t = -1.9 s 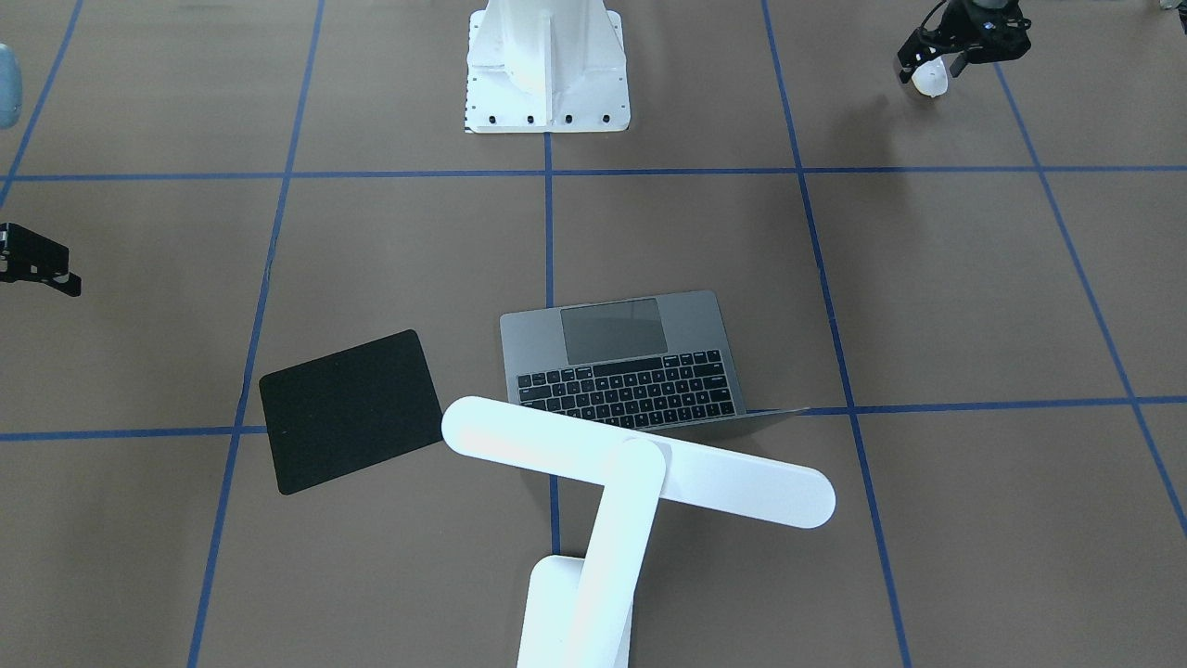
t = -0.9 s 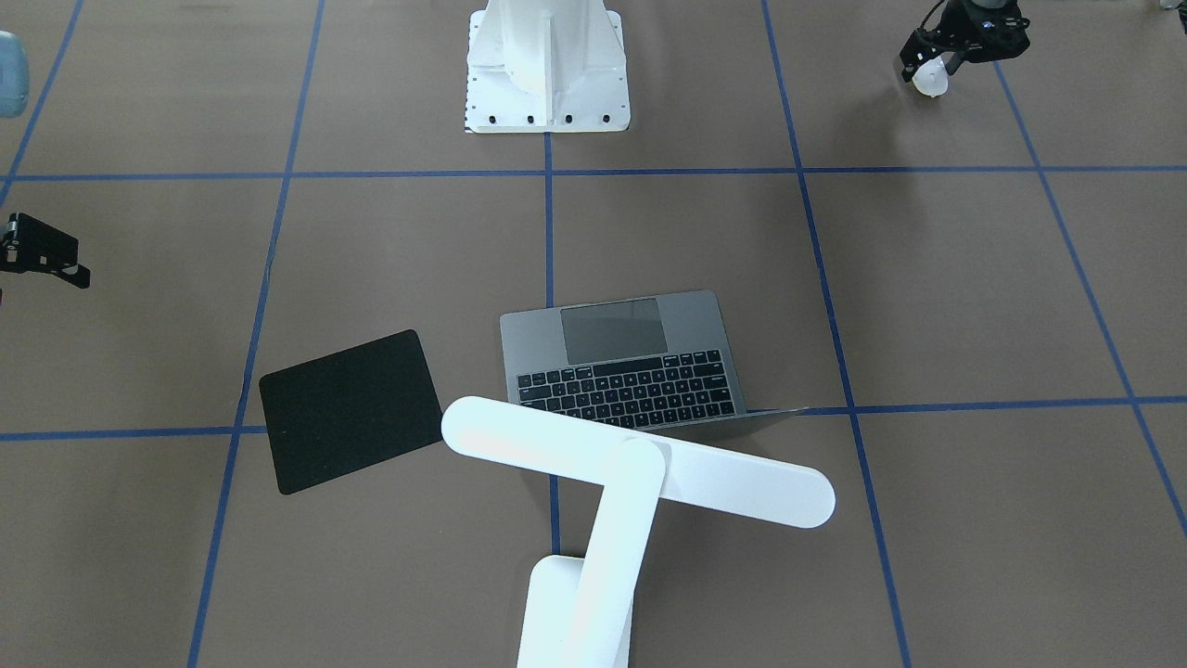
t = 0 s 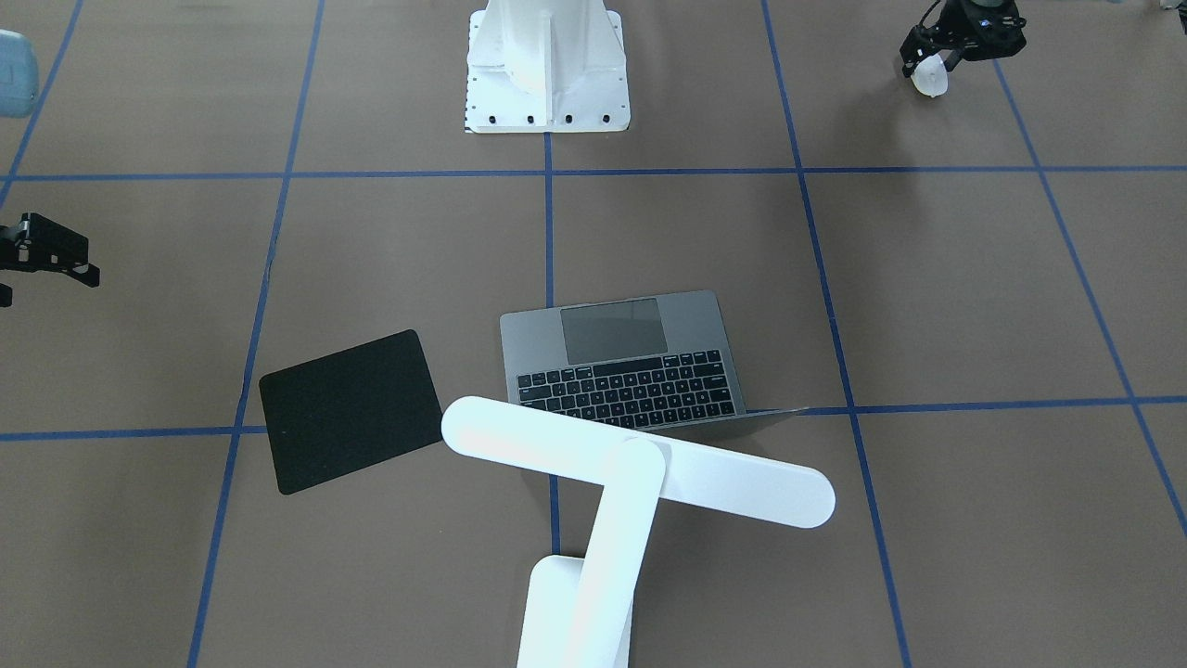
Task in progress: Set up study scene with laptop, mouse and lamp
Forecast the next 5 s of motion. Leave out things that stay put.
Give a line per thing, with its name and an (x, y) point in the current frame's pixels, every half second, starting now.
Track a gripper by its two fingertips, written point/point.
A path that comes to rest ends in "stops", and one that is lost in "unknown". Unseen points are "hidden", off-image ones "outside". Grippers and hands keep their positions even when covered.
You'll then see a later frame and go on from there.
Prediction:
white computer mouse: (929, 76) (929, 76) (929, 76) (925, 78) (917, 86) (890, 103) (854, 124) (811, 147) (744, 177) (653, 214) (562, 250)
robot's left gripper: (946, 70)/(906, 75) (941, 69)/(906, 73) (939, 70)/(908, 74) (941, 77)/(911, 80) (938, 88)/(910, 90) (908, 102)/(881, 103) (881, 113)/(854, 112) (825, 150)/(798, 151) (759, 175)/(730, 177) (678, 189)/(645, 192) (589, 223)/(551, 227)
robot's right gripper: (94, 277)/(13, 297) (104, 277)/(23, 295) (117, 274)/(37, 291) (122, 273)/(42, 290) (128, 276)/(50, 293) (133, 279)/(55, 295) (145, 294)/(67, 310) (148, 309)/(71, 326) (148, 310)/(70, 327) (144, 309)/(67, 326) (131, 318)/(50, 334)

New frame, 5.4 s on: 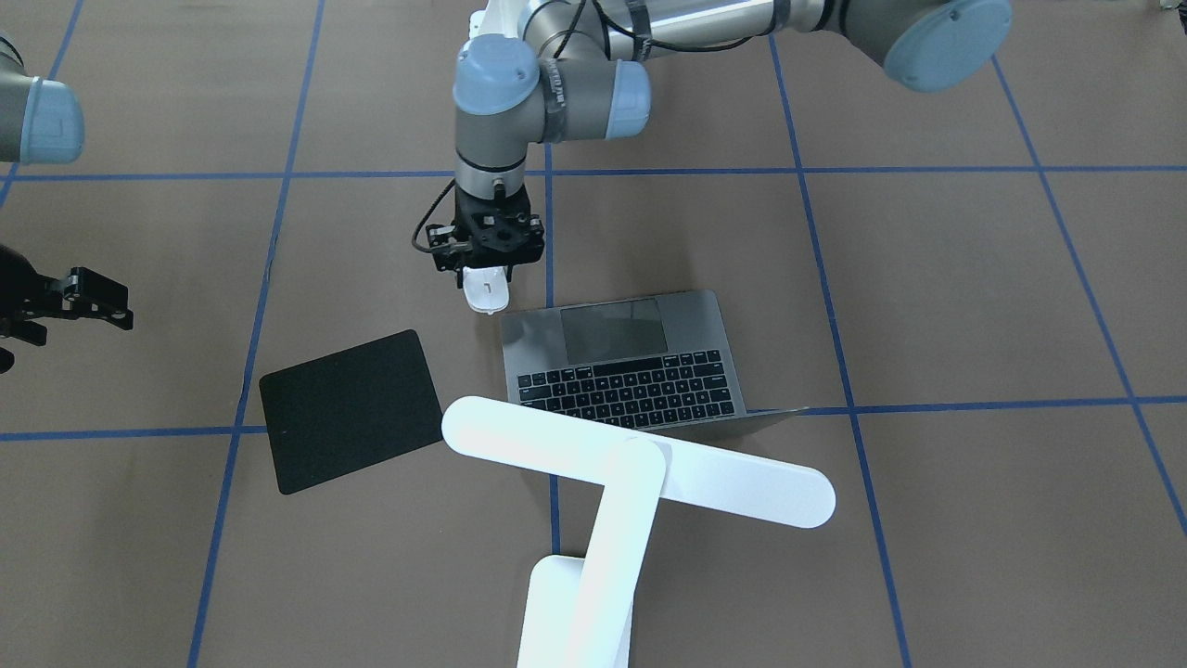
white computer mouse: (484, 280) (426, 344) (403, 362) (390, 374) (392, 378) (394, 382) (395, 387) stops
robot's left gripper: (506, 279)/(464, 284) (449, 346)/(404, 351) (424, 366)/(378, 371) (415, 376)/(369, 381) (420, 380)/(374, 386) (422, 379)/(371, 386) (422, 378)/(361, 385) (413, 380)/(347, 386) (543, 333)/(480, 333) (787, 307)/(727, 295) (1080, 317)/(1016, 297)
robot's right gripper: (128, 320)/(47, 335) (130, 321)/(49, 336) (131, 320)/(49, 336) (131, 319)/(50, 336) (130, 319)/(49, 335) (129, 319)/(49, 335) (129, 320)/(48, 335) (121, 323)/(39, 339) (118, 329)/(34, 346) (113, 339)/(25, 357) (54, 331)/outside

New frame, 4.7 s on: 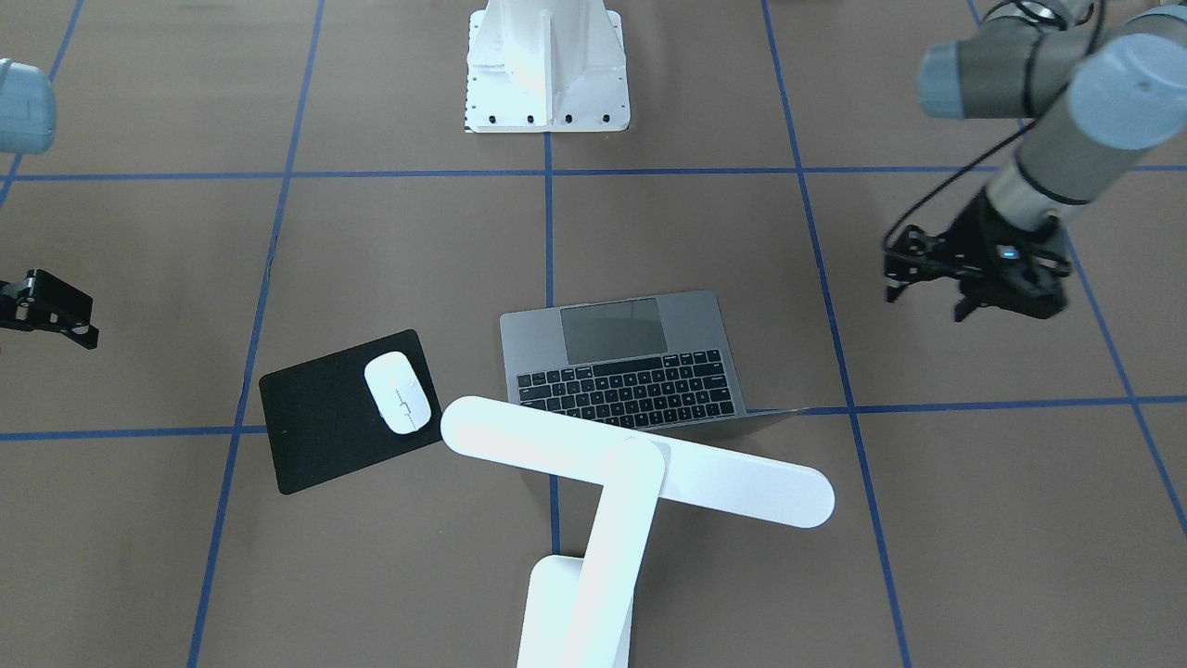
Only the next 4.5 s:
robot's left gripper: (940, 316)/(878, 298) (1159, 305)/(1086, 285) outside/(1149, 268) outside outside outside outside outside stops
robot's right gripper: (94, 339)/(3, 357) (23, 307)/outside outside outside outside outside outside outside stops

